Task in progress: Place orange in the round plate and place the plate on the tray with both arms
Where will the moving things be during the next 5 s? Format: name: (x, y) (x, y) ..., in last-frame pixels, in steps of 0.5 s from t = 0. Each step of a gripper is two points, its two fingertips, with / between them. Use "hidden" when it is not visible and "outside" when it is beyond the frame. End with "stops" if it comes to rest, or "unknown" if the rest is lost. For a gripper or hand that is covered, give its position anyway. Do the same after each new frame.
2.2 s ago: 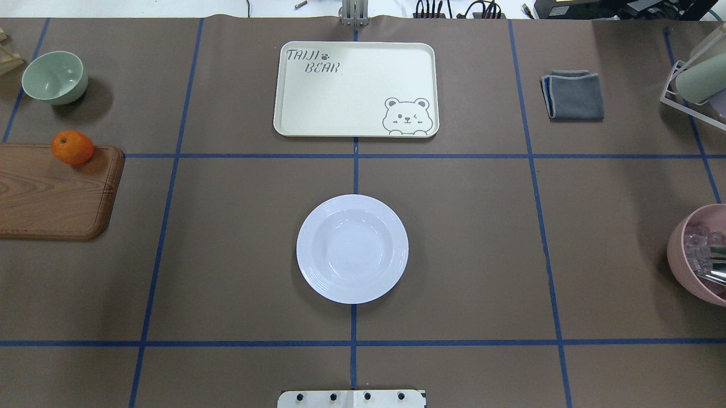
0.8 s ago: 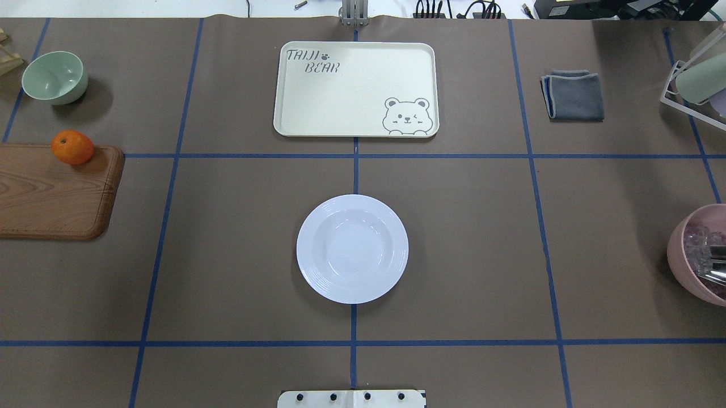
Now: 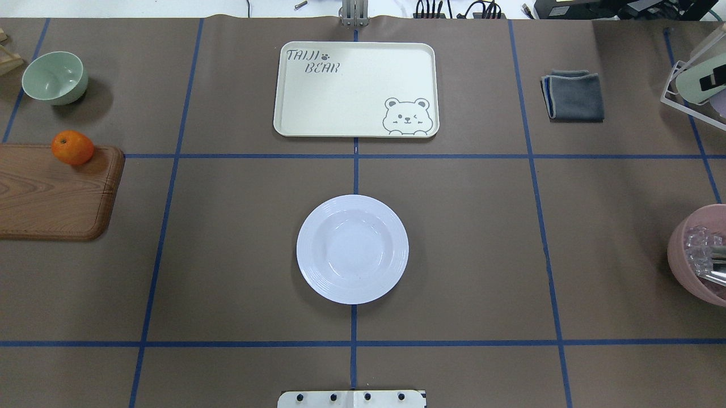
orange: (73, 147) (73, 147) (73, 147) (73, 147) (76, 148) (96, 139) (127, 123) hidden hidden hidden hidden
robot's left gripper: outside (2, 106)/(43, 114) (43, 126)/(80, 134) (51, 136)/(89, 145) (58, 143)/(94, 152) (70, 141)/(98, 148) (116, 121)/(149, 124) (234, 163)/(268, 161) (298, 222)/(332, 217) (329, 248)/(362, 243) (335, 247)/(371, 240)
robot's right gripper: (702, 86)/outside (629, 105)/(675, 101) (617, 113)/(662, 108) (615, 114)/(661, 109) (615, 115)/(660, 110) (615, 115)/(660, 110) (605, 117)/(648, 111) (574, 120)/(615, 121) (528, 129)/(568, 139) (505, 139)/(545, 149) (498, 144)/(538, 154)

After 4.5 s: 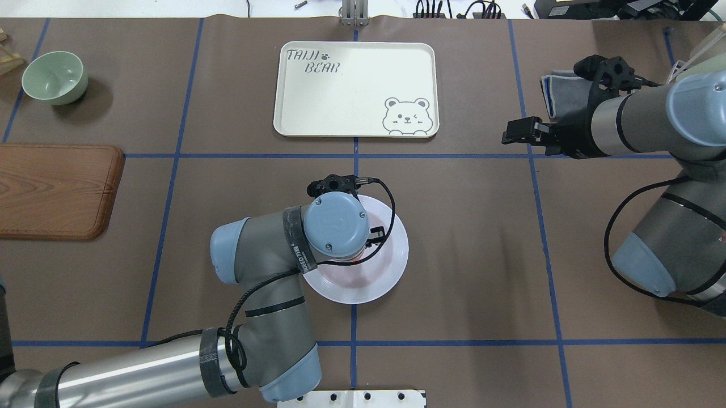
robot's left gripper: (330, 249)/(363, 243) (334, 246)/(372, 239) (294, 215)/(342, 213) (170, 146)/(219, 158) outside/(45, 122) outside outside outside stops
robot's right gripper: (504, 140)/(544, 150) (498, 144)/(538, 154) (487, 148)/(526, 160) (455, 169)/(492, 186) (428, 198)/(461, 222) (406, 233)/(437, 258) (381, 258)/(407, 287) (376, 265)/(402, 294) (376, 262)/(400, 288) (376, 256)/(395, 277) (375, 258)/(386, 271)

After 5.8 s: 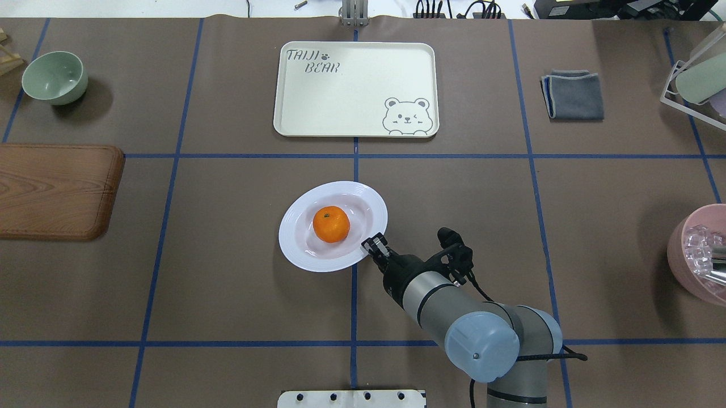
orange: (331, 224) (321, 187) (335, 125) (358, 70) (360, 55) (354, 61) (354, 66) stops
round white plate: (334, 226) (328, 199) (340, 139) (359, 81) (358, 64) (351, 70) (349, 77) stops
robot's right gripper: (366, 242)/(369, 246) (362, 216)/(362, 218) (373, 158)/(374, 160) (389, 93)/(389, 95) (373, 80)/(374, 82) (362, 94)/(363, 96) (353, 99)/(360, 115) (369, 113)/(400, 140) (462, 114)/(504, 122) (611, 94)/(660, 84) outside

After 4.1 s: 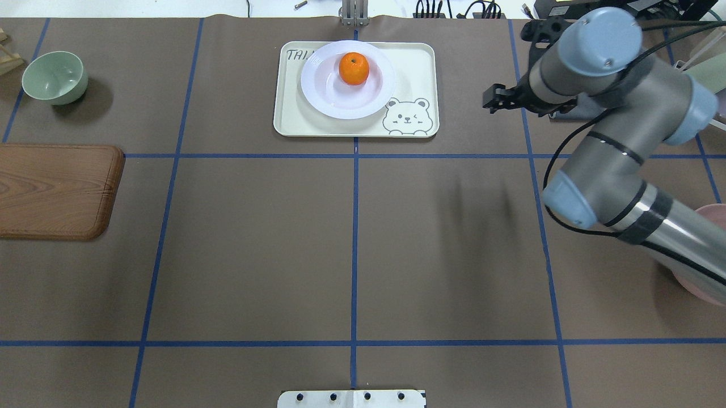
robot's right gripper: (494, 110)/(538, 113) (654, 89)/(704, 76) outside outside outside outside outside outside outside outside outside

